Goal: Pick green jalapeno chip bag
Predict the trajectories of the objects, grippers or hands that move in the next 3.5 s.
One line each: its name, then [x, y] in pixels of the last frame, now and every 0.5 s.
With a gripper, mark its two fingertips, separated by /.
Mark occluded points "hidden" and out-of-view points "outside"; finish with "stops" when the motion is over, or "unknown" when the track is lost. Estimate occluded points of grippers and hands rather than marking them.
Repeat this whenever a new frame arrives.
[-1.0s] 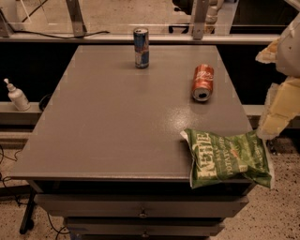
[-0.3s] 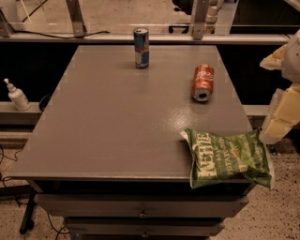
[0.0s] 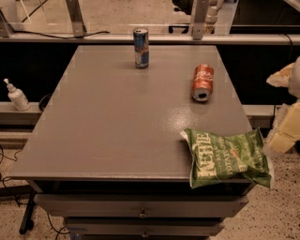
green jalapeno chip bag: [228, 158] [228, 158] [228, 158] [227, 158] [225, 158] [229, 158] [231, 157] [227, 138]
robot gripper with yellow fingers: [268, 81]/[267, 153] [267, 101]/[263, 169] [256, 111]/[249, 177] [244, 122]/[236, 178] [232, 138]/[226, 171] [231, 144]/[226, 161] [232, 146]/[227, 156] [229, 125]/[223, 135]

